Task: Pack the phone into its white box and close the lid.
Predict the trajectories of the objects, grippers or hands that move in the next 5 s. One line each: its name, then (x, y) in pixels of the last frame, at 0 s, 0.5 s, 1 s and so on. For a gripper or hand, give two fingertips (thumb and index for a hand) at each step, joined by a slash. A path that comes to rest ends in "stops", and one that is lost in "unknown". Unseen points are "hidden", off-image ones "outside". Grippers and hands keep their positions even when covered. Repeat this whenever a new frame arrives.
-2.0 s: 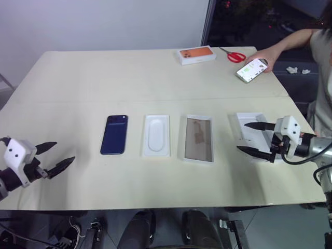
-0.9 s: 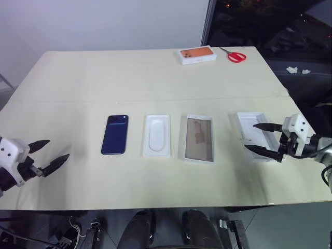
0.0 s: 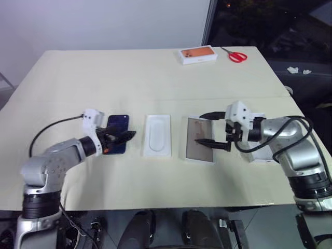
white moulded insert tray: (157, 135) (158, 135) (162, 134) (158, 128) (148, 119) (155, 113) (163, 120) (176, 131) (172, 131) (174, 136) (173, 136)
white box base with brown interior: (200, 139) (201, 139) (203, 139) (203, 139) (200, 139) (184, 134) (175, 139) stops
left gripper: (136, 132)/(122, 128) (157, 135)/(147, 138) (160, 135)/(152, 138) (152, 134)/(149, 136) (141, 126)/(138, 128) (148, 121)/(146, 123) (156, 128)/(153, 130) (167, 137)/(164, 139) (163, 137)/(161, 139) (167, 136)/(159, 139) (149, 127)/(136, 124)
right gripper: (195, 140)/(199, 117) (195, 139)/(200, 116) (195, 138)/(201, 115) (196, 149)/(200, 126) (193, 168)/(194, 151) (178, 159)/(180, 155) (175, 167)/(175, 146) (201, 154)/(203, 136) (200, 151)/(202, 134) (199, 150)/(202, 133) (180, 124)/(182, 121)

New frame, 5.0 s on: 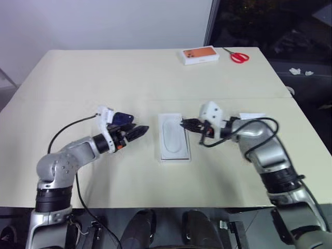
dark blue phone: (113, 131) (113, 132) (113, 132) (113, 132) (112, 133) (116, 133) (120, 134) (131, 137) (136, 136) stops
left gripper: (149, 127)/(136, 124) (141, 126)/(126, 123) (139, 126)/(123, 123) (134, 126)/(118, 123) (111, 129)/(98, 127) (109, 131)/(100, 134) (119, 133)/(110, 136) (128, 137)/(121, 140) (132, 135)/(126, 138) (136, 134)/(130, 138) (141, 133)/(134, 136)
right gripper: (180, 124)/(182, 121) (170, 130)/(171, 128) (170, 135)/(171, 134) (165, 134)/(166, 132) (149, 124)/(152, 122) (137, 133)/(138, 130) (137, 137)/(139, 134) (140, 139)/(142, 135) (145, 137)/(146, 134) stops

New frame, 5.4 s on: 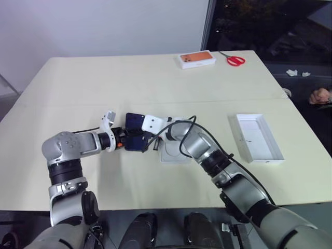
dark blue phone: (136, 132) (135, 135) (135, 134) (130, 136) (129, 137) (133, 135) (150, 134) (156, 134) (157, 135) (154, 129) (133, 113)
white moulded insert tray: (175, 139) (174, 139) (173, 139) (172, 139) (172, 138) (174, 137) (165, 137) (162, 138) stops
white box base with brown interior: (175, 140) (174, 140) (173, 140) (172, 140) (172, 139) (174, 139) (165, 139) (162, 139) stops
left gripper: (145, 131)/(138, 135) (140, 139)/(136, 142) (136, 141)/(133, 143) (133, 142)/(131, 145) (133, 144)/(130, 146) (137, 143)/(134, 145) (153, 141)/(150, 143) (158, 142)/(155, 144) (159, 143)/(156, 145) (157, 137)/(154, 139) (137, 121)/(134, 124)
right gripper: (145, 136)/(147, 133) (145, 136)/(147, 133) (146, 134)/(148, 129) (150, 135)/(156, 122) (172, 137)/(176, 126) (200, 134)/(201, 133) (182, 140)/(183, 139) (175, 143)/(176, 141) (175, 142)/(176, 141) (176, 139)/(177, 137) (170, 129)/(174, 121)
human hand: (314, 93)/(310, 100) (299, 101)/(297, 107) (320, 103)/(319, 109) (328, 96)/(323, 104) (328, 102)/(323, 110) (324, 128)/(320, 133) (320, 126)/(316, 131) outside outside outside outside

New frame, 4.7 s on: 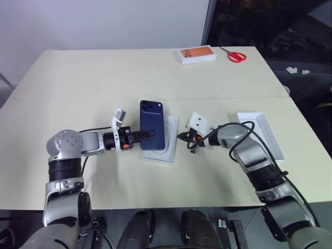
dark blue phone: (152, 125) (124, 109) (112, 111) (114, 112) (114, 110) (114, 109) (115, 109) (115, 109) (115, 109) (123, 113) (137, 118)
white moulded insert tray: (161, 138) (161, 138) (161, 138) (160, 137) (160, 139) (160, 141) (158, 141) (155, 141) (151, 129) (151, 125) (151, 125)
white box base with brown interior: (161, 139) (161, 139) (161, 139) (160, 139) (160, 140) (160, 142) (158, 142) (155, 142) (151, 130) (151, 126) (151, 126)
left gripper: (154, 133)/(151, 135) (128, 118)/(126, 120) (118, 119)/(116, 122) (120, 120)/(118, 122) (120, 119)/(118, 121) (120, 117)/(118, 120) (121, 117)/(119, 120) (121, 117)/(119, 120) (122, 118)/(120, 120) (128, 119)/(126, 121) (139, 121)/(136, 123)
right gripper: (177, 137)/(178, 135) (164, 127)/(168, 119) (150, 133)/(152, 131) (151, 146)/(153, 144) (150, 148)/(152, 141) (150, 150)/(152, 137) (156, 170)/(156, 157) (155, 165)/(155, 158) (149, 152)/(149, 145) (152, 144)/(154, 137) (160, 142)/(163, 131)

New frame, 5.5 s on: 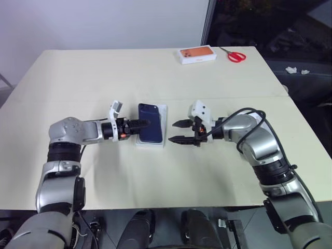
dark blue phone: (150, 123) (151, 123) (152, 124) (153, 125) (154, 125) (178, 128) (194, 131) (191, 130) (188, 130) stops
white moulded insert tray: (151, 125) (152, 125) (152, 125) (153, 125) (154, 125) (178, 128) (194, 131) (191, 130) (188, 130) stops
white box base with brown interior: (151, 126) (152, 126) (152, 126) (153, 126) (154, 126) (178, 129) (194, 132) (191, 131) (188, 130) stops
white box lid: (259, 137) (259, 137) (259, 137) (260, 137) (261, 137) (271, 143) (272, 144) (266, 140) (262, 137) stops
left gripper: (150, 122)/(146, 125) (151, 119)/(143, 123) (146, 118)/(137, 122) (141, 121)/(135, 124) (140, 127)/(136, 128) (165, 130)/(162, 131) (181, 131)/(178, 133) (173, 129)/(171, 131) (158, 125)/(156, 126) (143, 128)/(141, 130) (139, 136)/(136, 138)
right gripper: (168, 139)/(172, 125) (166, 139)/(170, 125) (164, 138)/(168, 124) (166, 134)/(169, 125) (170, 129)/(171, 127) (192, 129)/(193, 127) (208, 136)/(209, 134) (210, 135)/(214, 126) (224, 132)/(229, 126) (237, 136)/(242, 137) (237, 143)/(244, 144)

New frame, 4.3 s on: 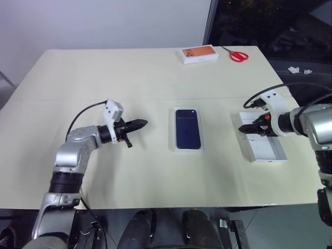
white box lid: (262, 137) (263, 137) (261, 136) (245, 124) (186, 88) (174, 102) (162, 117) (158, 123) (162, 123) (164, 122) (169, 121)
left gripper: (148, 121)/(146, 123) (139, 135)/(136, 137) (139, 137)/(136, 138) (138, 131)/(135, 132) (135, 122)/(133, 124) (140, 124)/(138, 125) (145, 126)/(143, 126) (150, 131)/(141, 124) (156, 131)/(144, 123) (159, 130)/(147, 122) (164, 132)/(151, 124)
right gripper: (238, 129)/(241, 130) (237, 144)/(244, 144) (238, 142)/(245, 143) (229, 126)/(232, 129) (179, 89)/(182, 92) (168, 103)/(171, 105) (156, 116)/(160, 119) (152, 122)/(156, 125) (156, 120)/(160, 123) (160, 118)/(163, 121) (160, 117)/(170, 124)

